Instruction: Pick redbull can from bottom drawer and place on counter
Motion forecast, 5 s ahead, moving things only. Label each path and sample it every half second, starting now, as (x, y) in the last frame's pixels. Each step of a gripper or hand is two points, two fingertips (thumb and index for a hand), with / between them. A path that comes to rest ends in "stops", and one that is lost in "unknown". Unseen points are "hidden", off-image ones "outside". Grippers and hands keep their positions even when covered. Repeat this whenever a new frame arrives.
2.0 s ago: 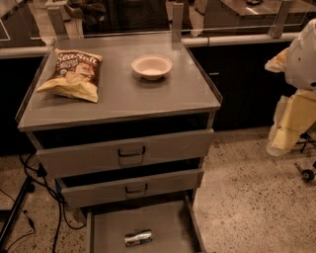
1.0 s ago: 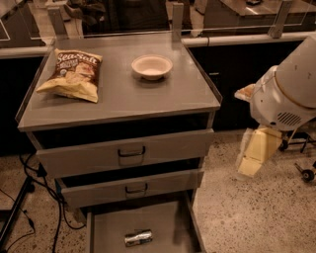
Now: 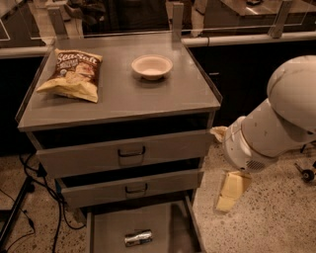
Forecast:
robot gripper: (220, 211)/(210, 130) (213, 217)/(204, 137) (193, 231)/(185, 154) (191, 232)/(184, 157) (183, 236)/(179, 164) (177, 235)/(174, 169) (168, 238)/(167, 177) (163, 239)/(165, 179) (160, 240)/(164, 177) (150, 241)/(157, 183) (147, 242)/(155, 186)

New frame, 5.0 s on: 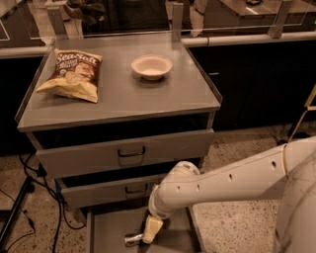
robot gripper: (147, 242)/(155, 186) (143, 247)/(151, 192) (143, 251)/(150, 199) (142, 251)/(149, 201) (141, 251)/(149, 204) (140, 251)/(148, 206) (141, 251)/(149, 208) (143, 251)/(149, 211) (143, 251)/(149, 212) stops

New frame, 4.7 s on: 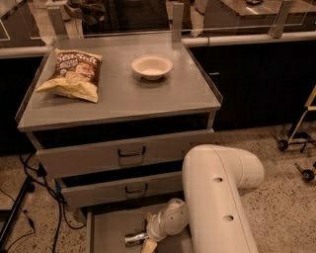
robot gripper: (144, 251)/(149, 214) (142, 251)/(147, 214) (140, 251)/(146, 214) (139, 251)/(145, 214) (138, 251)/(145, 215) (138, 251)/(144, 217) (138, 251)/(142, 222) (135, 251)/(139, 229) (134, 249)/(137, 234) (134, 246)/(137, 236) (135, 246)/(138, 236)

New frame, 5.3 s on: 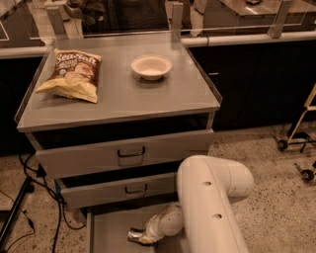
silver Red Bull can: (142, 238) (147, 232) (151, 230) (154, 228) (155, 228) (160, 226) (167, 220) (170, 216) (177, 207) (179, 200) (182, 194)
robot gripper: (139, 241)/(143, 230) (144, 235)/(149, 225) (148, 232)/(153, 223) (150, 231)/(155, 222) (151, 231)/(156, 221) (156, 230)/(161, 220) (163, 224)/(168, 214) (165, 220)/(171, 210) (172, 211)/(178, 200) (174, 204)/(180, 193) (177, 199)/(184, 186)

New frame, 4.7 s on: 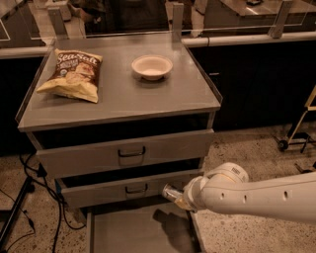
silver Red Bull can: (180, 198) (183, 192) (186, 186) (188, 182) (193, 175) (197, 164) (198, 156) (200, 145) (204, 122) (208, 114) (210, 98)
robot gripper: (175, 202)/(181, 190) (178, 197)/(185, 184) (181, 191)/(189, 178) (183, 188)/(192, 173) (187, 182)/(197, 167) (192, 173)/(202, 157) (193, 165)/(204, 148) (194, 154)/(206, 137) (199, 131)/(212, 114) (203, 123)/(216, 105) (204, 107)/(217, 89)
bystander's hand: outside outside outside (73, 15)/(70, 18) outside outside outside outside (77, 27)/(75, 35) stops

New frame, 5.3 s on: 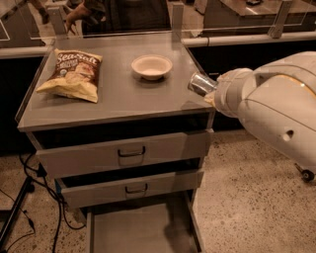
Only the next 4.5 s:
silver Red Bull can: (210, 89) (209, 85) (198, 74) (190, 65) (190, 65) (189, 63) (188, 65) (185, 73) (182, 80) (180, 85)
robot gripper: (204, 98)/(217, 80) (203, 94)/(215, 75) (193, 83)/(205, 64) (185, 73)/(195, 55) (185, 72)/(195, 53) (185, 70)/(194, 52) (183, 71)/(191, 54) (180, 78)/(188, 63) (177, 85)/(185, 70) (175, 89)/(182, 75)
bystander's hand: (76, 26)/(75, 34) (76, 25)/(74, 34) (76, 25)/(75, 34) (76, 25)/(75, 33) (75, 24)/(68, 28) (76, 24)/(69, 32) (69, 3)/(63, 2) outside outside outside

